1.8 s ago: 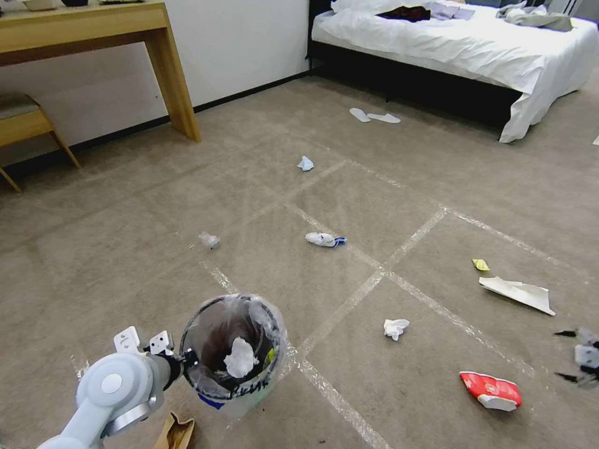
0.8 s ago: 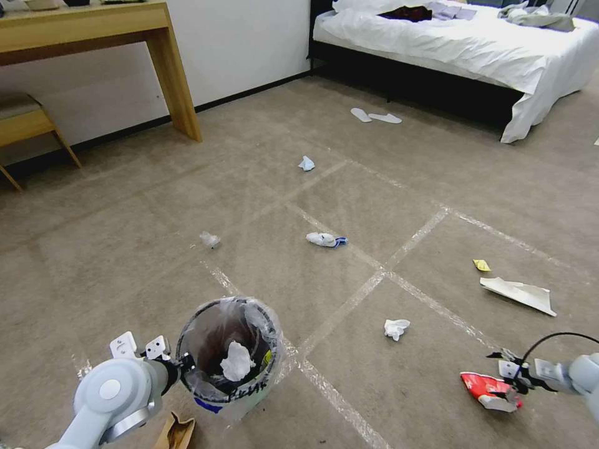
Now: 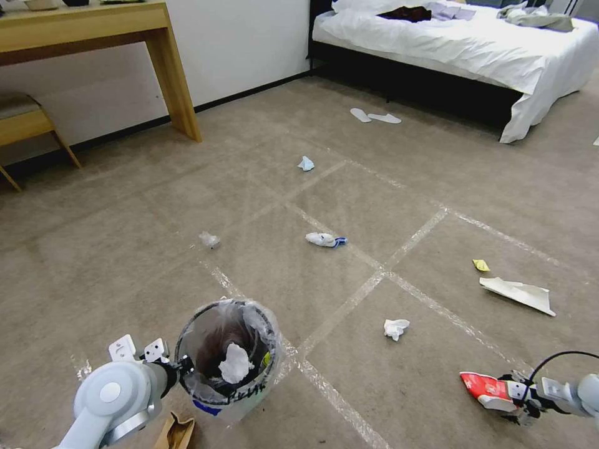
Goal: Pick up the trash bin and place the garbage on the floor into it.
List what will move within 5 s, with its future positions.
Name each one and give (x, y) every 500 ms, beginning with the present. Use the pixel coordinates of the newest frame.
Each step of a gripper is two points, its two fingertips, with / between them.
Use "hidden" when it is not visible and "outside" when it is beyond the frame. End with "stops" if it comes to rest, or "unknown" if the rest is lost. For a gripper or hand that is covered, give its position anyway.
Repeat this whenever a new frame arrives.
trash bin with plastic liner: (228, 360) (227, 359) (227, 357) (226, 354) (227, 353) (229, 353) (231, 346) stops
crushed red paper cup: (492, 391) (492, 391) (492, 391) (490, 393) (486, 310) (482, 206) (406, 170) (328, 157) (243, 229) (243, 288) (245, 318)
robot's left gripper: (192, 368)/(192, 368) (192, 367)/(192, 367) (192, 366)/(192, 365) (190, 363)/(190, 363) (190, 362)/(190, 362) (193, 360)/(193, 360) (197, 354)/(197, 354) stops
robot's right gripper: (502, 378)/(505, 415) (502, 379)/(504, 415) (501, 382)/(499, 409) (493, 391)/(493, 399) (489, 376)/(489, 376) (485, 218)/(485, 218) (454, 132)/(454, 132) (319, 173)/(319, 173) (254, 239)/(254, 239) (253, 293)/(253, 294) (254, 320)/(254, 321)

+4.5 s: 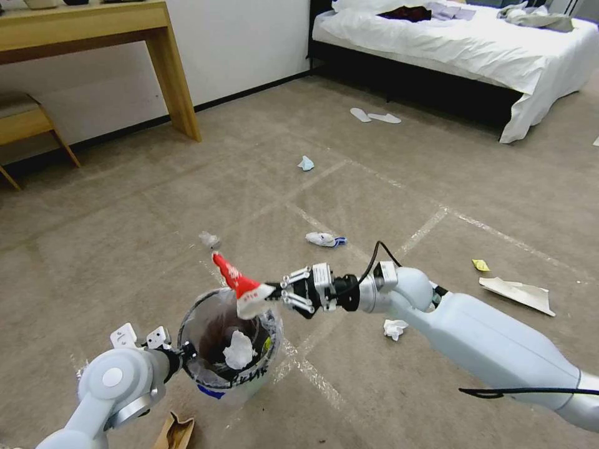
trash bin with plastic liner: (230, 345) (229, 342) (235, 345) (237, 341) (237, 339) (236, 338) (237, 340) (241, 342) stops
crushed red paper cup: (243, 288) (245, 318) (241, 318) (240, 317) (240, 331) (241, 351) (244, 350) (235, 328) (243, 324) (247, 328) (245, 346)
robot's left gripper: (196, 354)/(196, 354) (195, 354)/(196, 354) (201, 355)/(201, 355) (203, 353)/(203, 353) (202, 351)/(203, 351) (203, 349)/(203, 349) (203, 351)/(203, 351) (205, 353)/(205, 353) stops
robot's right gripper: (253, 293)/(253, 294) (254, 320)/(254, 321) (251, 320)/(251, 320) (248, 318)/(248, 319) (248, 316)/(248, 328) (251, 304)/(252, 342) (252, 293)/(255, 339) (241, 276)/(242, 320) (244, 245)/(242, 289) (241, 267)/(248, 311) (236, 279)/(249, 320)

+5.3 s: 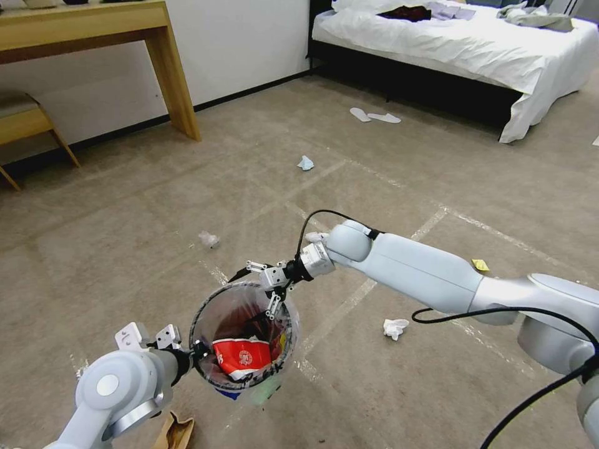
robot's right gripper: (233, 280)/(248, 320) (237, 248)/(248, 292) (324, 162)/(306, 197) (379, 200)/(359, 227) (370, 246)/(368, 276) (373, 268)/(374, 296) (394, 295)/(393, 323) (399, 308)/(397, 336) (399, 314)/(395, 341) (404, 314)/(392, 337) (403, 320)/(386, 338)

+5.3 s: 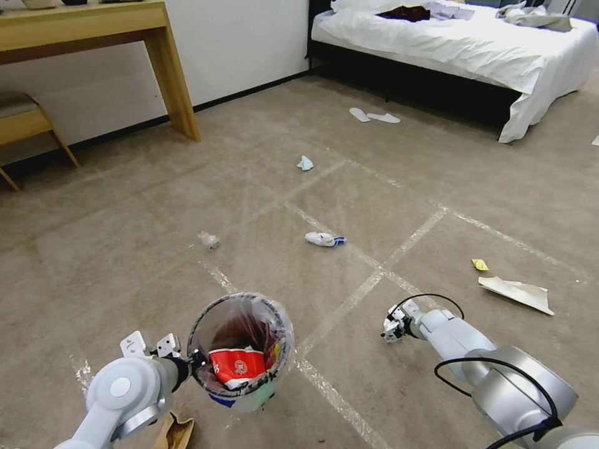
trash bin with plastic liner: (241, 353) (243, 353) (243, 352) (243, 350) (244, 347) (241, 341) (239, 336) stops
crushed red paper cup: (237, 368) (238, 368) (239, 367) (239, 365) (240, 362) (239, 357) (237, 352) stops
crumpled white tissue: (396, 328) (395, 328) (394, 326) (391, 322) (392, 272) (386, 175) (331, 170) (249, 234) (234, 282) (220, 308) (208, 326)
robot's left gripper: (206, 361)/(206, 361) (207, 360)/(208, 360) (208, 360)/(208, 360) (208, 358)/(208, 358) (209, 357)/(209, 357) (206, 352)/(206, 352) (205, 347)/(205, 346) stops
robot's right gripper: (402, 317)/(383, 334) (408, 318)/(388, 334) (401, 320)/(388, 329) (393, 323)/(393, 323) (386, 287)/(385, 287) (399, 163)/(398, 163) (347, 125)/(347, 125) (265, 207)/(265, 207) (241, 280)/(241, 280) (222, 306)/(222, 306) (210, 325)/(210, 325)

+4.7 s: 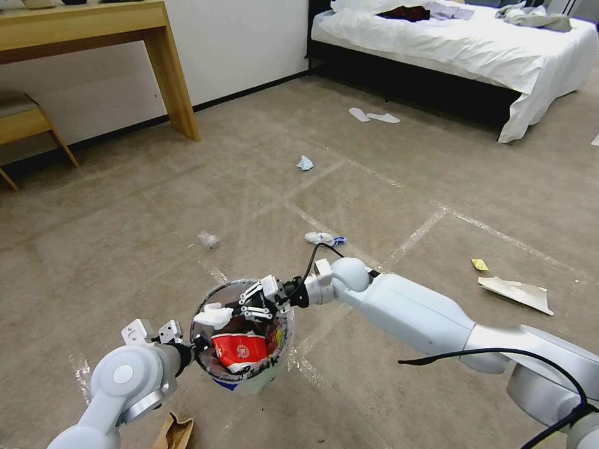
trash bin with plastic liner: (242, 336) (241, 336) (241, 337) (239, 337) (238, 336) (237, 337) (234, 336) (229, 334) (225, 334) (222, 336) (219, 338)
crushed red paper cup: (240, 352) (240, 352) (240, 354) (238, 353) (237, 352) (235, 352) (232, 352) (227, 351) (223, 352) (220, 354) (217, 356)
crumpled white tissue: (213, 316) (205, 329) (203, 323) (211, 318) (241, 333) (245, 336) (243, 336) (238, 334) (234, 334) (232, 336) (229, 339)
robot's left gripper: (209, 346)/(209, 345) (208, 348)/(208, 347) (208, 349)/(208, 349) (205, 347)/(206, 347) (205, 346)/(205, 346) (204, 346)/(204, 346) (199, 345)/(199, 345) (195, 345)/(195, 344) (190, 348)/(190, 348) (187, 350)/(187, 350) (182, 352)/(183, 352)
robot's right gripper: (217, 315)/(217, 315) (209, 328)/(209, 328) (207, 319)/(207, 319) (214, 303)/(217, 325) (225, 293)/(232, 335) (233, 274)/(239, 317) (341, 145)/(315, 171) (484, 180)/(437, 188) (548, 250)/(490, 251) (555, 293)/(491, 292) (533, 299)/(472, 301)

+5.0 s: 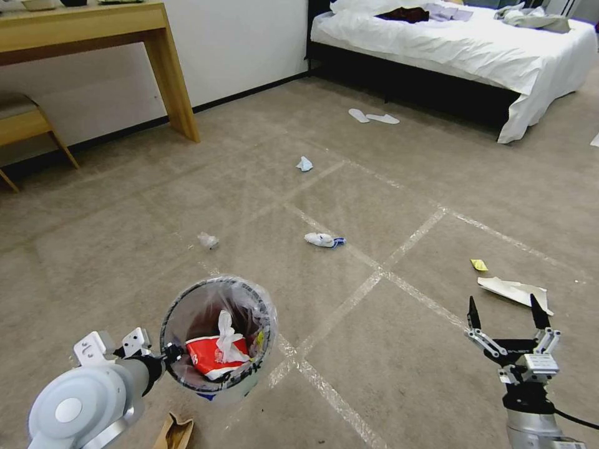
robot's right gripper: (533, 299)/(472, 301) (524, 294)/(465, 296) (519, 290)/(462, 292) (512, 289)/(456, 291) (506, 291)/(451, 293) (502, 292)/(448, 295) (501, 290)/(447, 294) (498, 293)/(444, 296) (484, 279)/(433, 287) (439, 260)/(426, 297) (372, 288)/(380, 323)

